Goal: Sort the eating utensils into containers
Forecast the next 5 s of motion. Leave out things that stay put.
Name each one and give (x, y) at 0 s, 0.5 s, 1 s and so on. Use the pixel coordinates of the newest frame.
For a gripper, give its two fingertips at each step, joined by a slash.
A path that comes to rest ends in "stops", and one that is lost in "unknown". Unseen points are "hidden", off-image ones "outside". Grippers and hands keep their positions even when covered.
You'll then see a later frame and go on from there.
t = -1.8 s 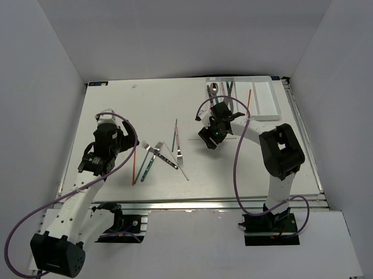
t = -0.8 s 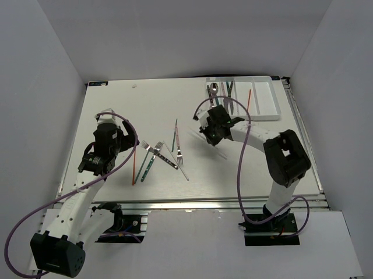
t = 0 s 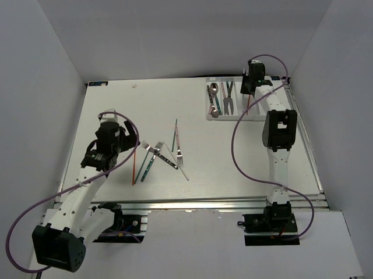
orange chopstick: (134, 165) (134, 165) (134, 165) (134, 165) (134, 165) (129, 165) (124, 161) (125, 157) (138, 153) (146, 151) (146, 152)
robot's left gripper: (118, 142)/(136, 136) (131, 136)/(149, 130) (134, 141)/(151, 137) (126, 159)/(137, 154) (128, 166)/(136, 162) (126, 163)/(127, 162) (120, 162)/(120, 162) (125, 153)/(125, 153) (133, 144)/(134, 144) (128, 155)/(143, 144) (140, 156)/(148, 149)
robot's right gripper: (244, 90)/(244, 90) (240, 91)/(256, 93) (228, 135)/(243, 138) (223, 132)/(238, 134) (223, 130)/(238, 131) (224, 128)/(239, 129) (217, 130)/(231, 130) (168, 152)/(175, 147) (145, 150)/(152, 146) (165, 143)/(179, 140) (200, 140)/(215, 141)

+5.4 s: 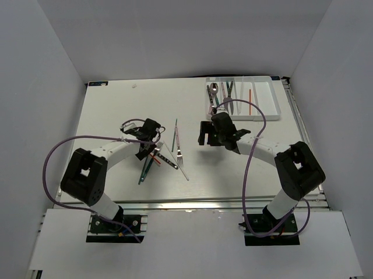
orange chopstick: (146, 151) (148, 150) (148, 149) (158, 144) (173, 137) (179, 133) (228, 104) (242, 93) (247, 90) (244, 92) (244, 92)
green chopstick: (145, 165) (149, 165) (152, 164) stops
green-handled fork: (152, 162) (154, 163) (158, 169) stops
robot's left gripper: (142, 155)/(148, 149) (149, 155)/(150, 154) (150, 154)/(150, 154) (156, 144)/(157, 143) (180, 139)/(180, 139) (181, 138)/(183, 136) (144, 128)/(162, 120) (137, 141)/(157, 138) (137, 143)/(156, 140) stops
robot's right gripper: (199, 140)/(214, 140) (200, 141)/(214, 141) (199, 141)/(214, 141) (183, 147)/(192, 145) (175, 148)/(181, 147) (179, 147)/(179, 147) (227, 114)/(227, 114) (244, 97)/(244, 97) (243, 100)/(248, 100) (239, 100)/(247, 101) (239, 98)/(244, 99)

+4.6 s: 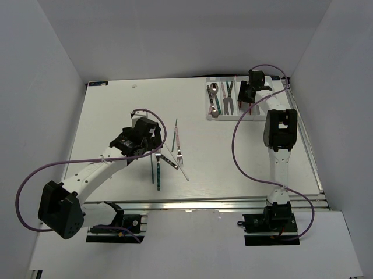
white chopstick: (237, 95) (237, 95) (237, 95) (237, 95) (237, 95) (240, 96) (247, 99) hidden (247, 99) stops
robot's left gripper: (138, 144)/(157, 141) (139, 145)/(158, 142) (140, 146)/(159, 143) (141, 146)/(160, 144) (141, 147)/(160, 145) (142, 147)/(160, 145) (141, 148)/(160, 145) (144, 149)/(162, 144) (123, 148)/(141, 139) (116, 148)/(136, 142) (117, 148)/(136, 142)
robot's right gripper: (239, 100)/(247, 101) (239, 98)/(244, 99) (237, 95)/(242, 96) (239, 95)/(244, 96) (238, 98)/(242, 98) (240, 102)/(241, 102) (242, 98)/(247, 99) (210, 113)/(225, 112) (179, 163)/(188, 158) (180, 174)/(183, 172) (179, 174)/(179, 174)

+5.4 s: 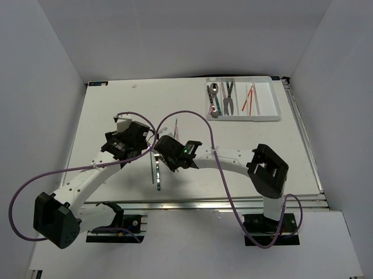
white chopstick: (167, 153) (219, 105) (246, 88) (247, 94) (247, 98) (247, 98) (247, 98) hidden hidden (247, 98) (247, 98)
green chopstick: (152, 164) (152, 164) (152, 164) (152, 164) (152, 164) (152, 164) (151, 164) (150, 165) (148, 167) (145, 165) (147, 158)
robot's left gripper: (117, 148)/(137, 142) (117, 148)/(137, 143) (119, 148)/(139, 143) (123, 152)/(143, 147) (133, 158)/(151, 153) (138, 159)/(152, 154) (143, 163)/(151, 161) (145, 164)/(152, 162) (147, 166)/(148, 165) (143, 165)/(143, 165) (147, 154)/(147, 154)
robot's right gripper: (173, 162)/(173, 162) (226, 110)/(226, 110) (250, 94)/(250, 94) (241, 97)/(257, 97) (247, 77)/(265, 78) (232, 106)/(246, 106) (226, 106)/(240, 105) (224, 107)/(239, 106) (214, 113)/(227, 112) (176, 145)/(184, 140) (156, 169)/(163, 163)

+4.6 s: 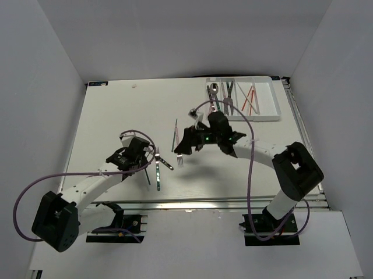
green chopstick: (145, 165) (147, 158) hidden (181, 130) (217, 112) (248, 96) (245, 99) stops
robot's left gripper: (143, 163)/(143, 163) (148, 153)/(148, 153) (154, 149)/(154, 149) (134, 136)/(152, 127) (132, 143)/(151, 138) (137, 144)/(156, 139) (158, 132)/(173, 130) (167, 139)/(177, 139) (170, 139)/(177, 139) (166, 143)/(173, 143) (168, 143)/(171, 143)
robot's right gripper: (174, 150)/(182, 145) (155, 169)/(162, 162) (152, 162)/(153, 161) (188, 129)/(188, 129) (242, 94)/(242, 94) (244, 98)/(252, 99) (245, 93)/(259, 94) (229, 111)/(241, 112) (224, 111)/(236, 111) stops

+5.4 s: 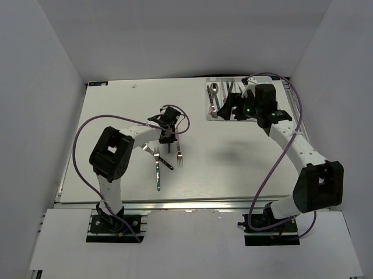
green chopstick: (169, 136) (165, 135) (173, 126) (182, 118) (182, 115) (228, 94) (245, 93) (241, 98) (237, 99) stops
robot's left gripper: (169, 142)/(169, 142) (165, 140)/(165, 140) (173, 133)/(173, 133) (183, 127)/(183, 127) (176, 128)/(180, 126) (146, 123)/(164, 118) (129, 136)/(149, 134) (124, 141)/(145, 139) (119, 140)/(139, 137) stops
robot's right gripper: (217, 113)/(231, 112) (203, 126)/(213, 125) (181, 144)/(190, 141) (173, 138)/(179, 136) (180, 135)/(180, 135) (233, 102)/(234, 102) (246, 106)/(249, 106) (238, 100)/(252, 101) (178, 134)/(193, 128) (178, 138)/(185, 135) (187, 137)/(187, 137)

